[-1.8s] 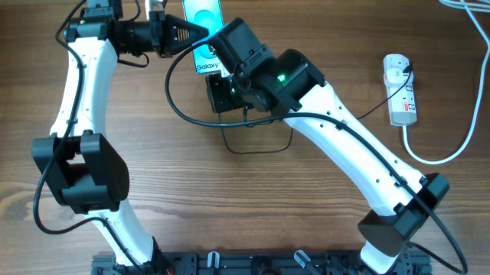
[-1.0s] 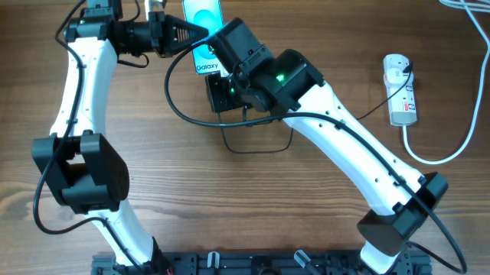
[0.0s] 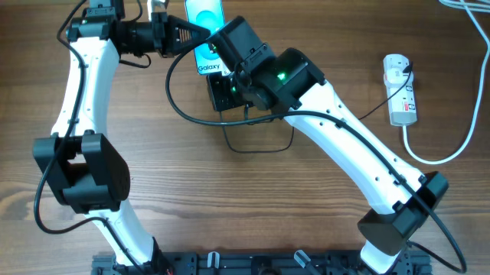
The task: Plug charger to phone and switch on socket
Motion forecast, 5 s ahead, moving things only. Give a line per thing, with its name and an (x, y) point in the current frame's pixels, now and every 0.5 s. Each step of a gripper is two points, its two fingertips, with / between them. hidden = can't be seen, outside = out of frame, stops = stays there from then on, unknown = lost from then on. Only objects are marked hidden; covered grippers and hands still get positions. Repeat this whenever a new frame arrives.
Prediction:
Galaxy phone with blue screen: (208, 35) (208, 36) (211, 52) (242, 94) (247, 104) (244, 107) stops
black charging cable: (295, 120) (296, 120) (296, 125) (305, 140) (308, 143) stops
robot's left gripper: (209, 34)/(209, 34) (209, 35)/(209, 35) (210, 53)/(211, 52) (249, 101)/(250, 101) (249, 102)/(249, 102) (238, 108)/(251, 103) (202, 104)/(233, 95) (180, 60)/(215, 49) stops
robot's right gripper: (218, 90)/(219, 90) (215, 85)/(222, 83) (219, 108)/(260, 96) (286, 96)/(328, 100) (292, 91)/(334, 95) (290, 86)/(333, 91) (334, 68)/(376, 79) (449, 45)/(481, 77) (439, 75)/(464, 104) (420, 84)/(447, 109) (413, 89)/(437, 114)

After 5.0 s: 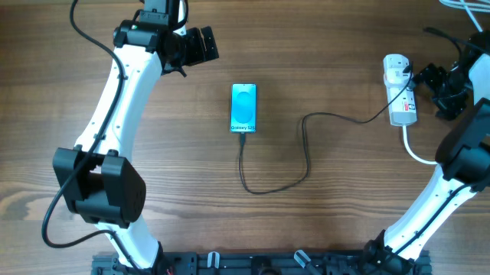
robot's right gripper: (413, 89)/(437, 114) (411, 88)/(435, 113) (411, 88)/(435, 113) (405, 91)/(432, 114) (433, 89)/(467, 121) (391, 137)/(426, 164) (384, 128)/(418, 152) (346, 146)/(391, 132) (345, 143)/(386, 135) (347, 143)/(389, 138) (348, 143)/(390, 138)

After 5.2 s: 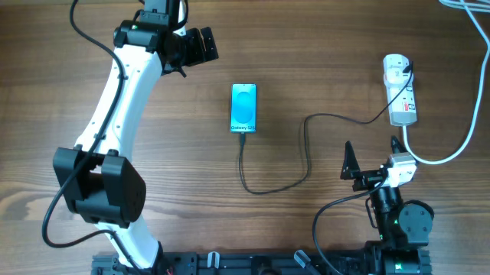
robot's left gripper: (179, 61)/(215, 50) (177, 65)/(213, 55) (149, 119)/(188, 112) (148, 146)/(185, 149) (141, 151)/(179, 152) (131, 147)/(169, 145) (121, 148)/(162, 144) stops

